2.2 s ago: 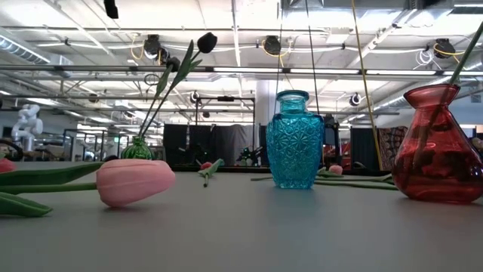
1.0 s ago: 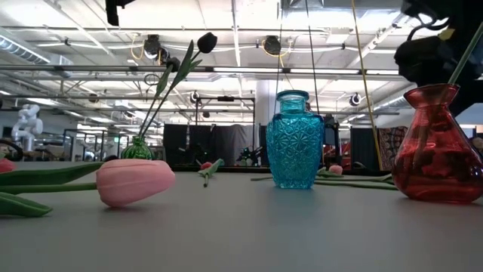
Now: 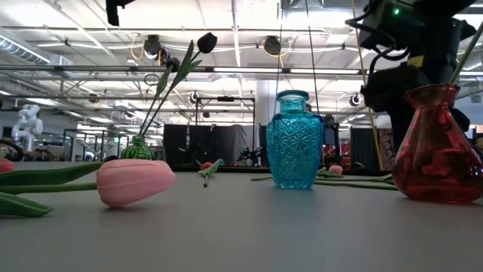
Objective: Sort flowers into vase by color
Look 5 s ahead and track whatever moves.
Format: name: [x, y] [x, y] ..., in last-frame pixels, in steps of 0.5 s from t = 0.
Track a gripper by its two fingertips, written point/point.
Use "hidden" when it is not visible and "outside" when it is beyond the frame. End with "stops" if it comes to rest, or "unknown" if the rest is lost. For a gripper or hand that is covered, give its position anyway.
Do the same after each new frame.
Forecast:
dark purple tulip: [400, 180] [400, 180] [400, 180] [400, 180] [400, 176] [401, 160] [409, 121] [418, 89] [432, 58] hidden hidden
robot's right gripper: [399, 171]/[416, 178] [402, 191]/[419, 195] [405, 199]/[420, 201] [412, 200]/[416, 200] [421, 201]/[421, 201] [437, 175]/[437, 175] [440, 128]/[440, 128] [434, 99]/[434, 99] [438, 79]/[438, 79] [409, 23]/[409, 23] outside

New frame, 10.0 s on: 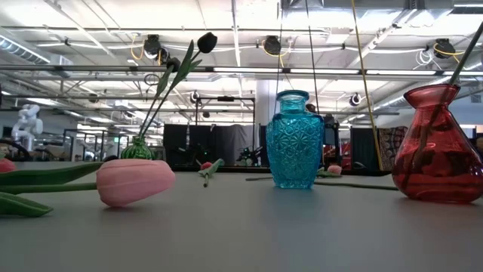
dark purple tulip: hidden hidden [160, 2] hidden [76, 5] [80, 14] [111, 14] [126, 20] [131, 32] [152, 45] [158, 57]
robot's left gripper: outside outside outside outside outside outside [135, 13]/[135, 13] [140, 29]/[140, 29] [143, 48]/[143, 48] [162, 56]/[162, 56] [166, 67]/[166, 67]

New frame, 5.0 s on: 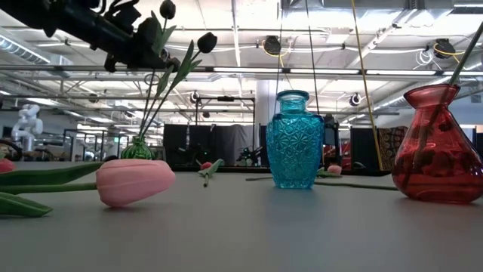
dark purple tulip: [158, 57] [160, 64] [161, 67] [165, 77] [166, 84] [160, 83] [156, 82] [156, 82] [157, 81] stops
dark purple tulip: [177, 79] [177, 79] [177, 79] [178, 80] [175, 79] [166, 75] [162, 73] stops
dark purple tulip: [158, 92] [158, 92] [158, 92] [158, 92] [156, 93] [151, 92] stops
green glass vase: [138, 157] [138, 157] [138, 157] [138, 157] [134, 157] [125, 157] [119, 157] stops
robot's left gripper: [166, 67]/[166, 67] [166, 73]/[166, 73] [166, 75]/[166, 75] [173, 86]/[173, 86] [175, 96]/[176, 96] [169, 103]/[170, 103] [156, 95]/[158, 94] [154, 87]/[158, 84] [143, 78]/[146, 74] [129, 65]/[130, 59] [104, 53]/[107, 41]

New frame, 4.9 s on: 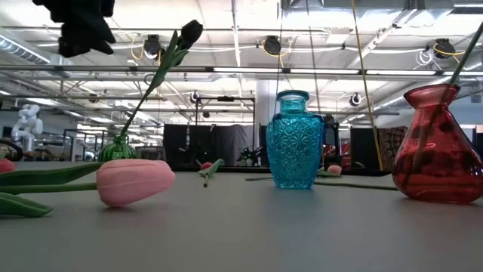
red tulip: [5, 165] [5, 165] [5, 165] [5, 165] [5, 165] [7, 165] [9, 165] [11, 165] [18, 165] [24, 165] [32, 165]
robot's left gripper: [110, 54]/[112, 43] [58, 49]/[68, 37] [34, 52]/[50, 43] outside/[2, 62] outside outside outside outside outside outside outside

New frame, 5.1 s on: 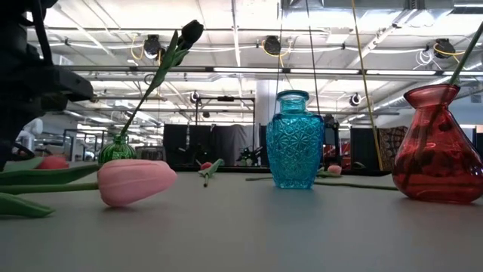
red tulip: [33, 165] [47, 153] [85, 110] [132, 61] [174, 22] [222, 9] [258, 8] [279, 6] [287, 5] stops
pink tulip: [93, 186] [94, 182] [94, 178] [86, 184] stops
robot's left gripper: outside [1, 153]/[1, 153] [70, 111]/[70, 111] [144, 48]/[144, 48] outside outside outside outside outside outside outside

